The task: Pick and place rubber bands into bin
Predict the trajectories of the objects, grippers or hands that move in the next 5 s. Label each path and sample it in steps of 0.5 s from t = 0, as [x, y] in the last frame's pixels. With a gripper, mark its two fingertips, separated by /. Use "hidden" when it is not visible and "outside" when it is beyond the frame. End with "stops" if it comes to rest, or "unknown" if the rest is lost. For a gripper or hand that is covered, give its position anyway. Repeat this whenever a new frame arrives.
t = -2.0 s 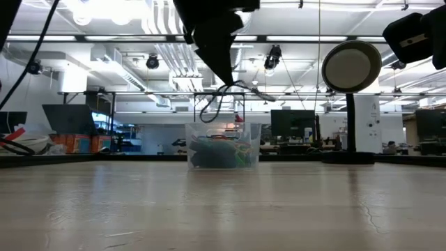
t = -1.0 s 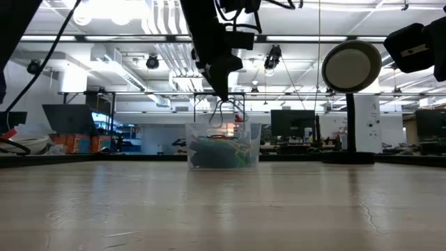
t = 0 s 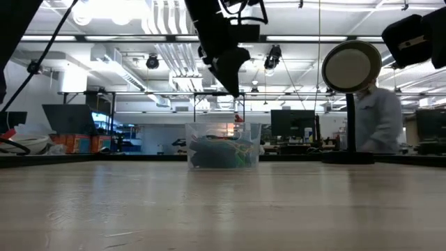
robot's left gripper: [232, 95]/[235, 98] [253, 53]/[255, 53] outside [183, 11]/[182, 7] [167, 23]/[166, 18] [160, 27]/[158, 23] [162, 27]/[159, 23] [146, 35]/[142, 31] [140, 35]/[136, 30] [135, 26]/[132, 22] [131, 26]/[128, 23]
robot's right gripper: outside/[441, 66] outside outside outside outside outside [396, 5]/[387, 9] [374, 23]/[369, 26] [359, 34]/[355, 37] [356, 39]/[351, 42] [355, 40]/[352, 42]

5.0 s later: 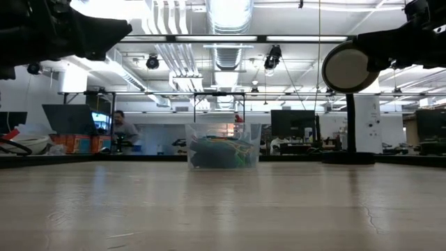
robot's left gripper: [131, 26]/[128, 23] [119, 26]/[115, 23] [109, 34]/[103, 31] [108, 57]/[100, 56] [107, 62]/[100, 61] [107, 62]/[100, 61] [109, 65]/[103, 64] [110, 68]/[104, 65] stops
robot's right gripper: [355, 40]/[352, 42] [356, 40]/[352, 42] [356, 38]/[352, 40] [355, 54]/[352, 56] [359, 57]/[354, 59] [357, 62]/[353, 64] [353, 62]/[349, 64] stops

